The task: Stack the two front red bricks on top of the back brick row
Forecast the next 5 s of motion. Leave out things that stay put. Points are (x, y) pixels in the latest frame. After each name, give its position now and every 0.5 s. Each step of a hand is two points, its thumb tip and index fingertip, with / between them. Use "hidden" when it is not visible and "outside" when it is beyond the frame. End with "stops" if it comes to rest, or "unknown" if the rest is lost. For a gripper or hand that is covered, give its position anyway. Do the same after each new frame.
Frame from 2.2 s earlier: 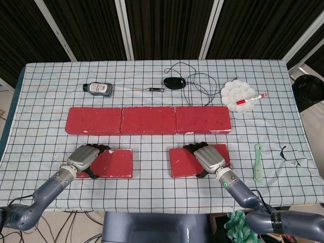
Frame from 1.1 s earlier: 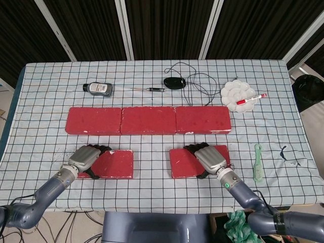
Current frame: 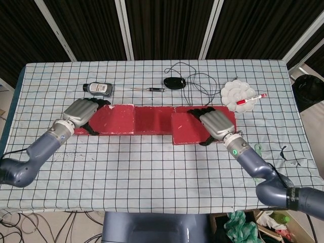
red brick: (105, 119) (117, 115) stops
red brick: (204, 128) (186, 116) (179, 116) stops
left robot hand: (98, 134)/(110, 104) (111, 128)/(122, 100) (112, 128)/(123, 101) (112, 128)/(123, 101) (114, 129)/(125, 102) (113, 128)/(125, 102) (113, 128)/(125, 101) stops
right robot hand: (200, 144)/(187, 112) (182, 130)/(171, 100) (175, 130)/(163, 101) (173, 129)/(163, 101) stops

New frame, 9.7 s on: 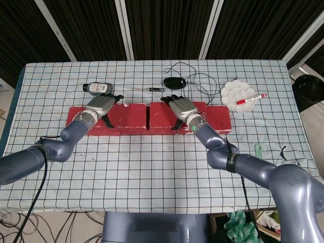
left robot hand: (113, 127)/(124, 97) (113, 127)/(123, 96) (112, 124)/(122, 92) (84, 130)/(95, 96) (61, 143)/(70, 113) (69, 143)/(78, 113) (73, 146)/(83, 116) (76, 148)/(87, 118) (79, 149)/(88, 118) (80, 148)/(90, 117) (82, 148)/(91, 117)
right robot hand: (172, 129)/(160, 99) (172, 129)/(160, 99) (172, 127)/(160, 95) (190, 123)/(180, 87) (204, 125)/(196, 89) (208, 124)/(201, 89) (212, 124)/(206, 89) (214, 125)/(208, 90) (216, 124)/(211, 89) (218, 124)/(212, 89) (219, 124)/(214, 89)

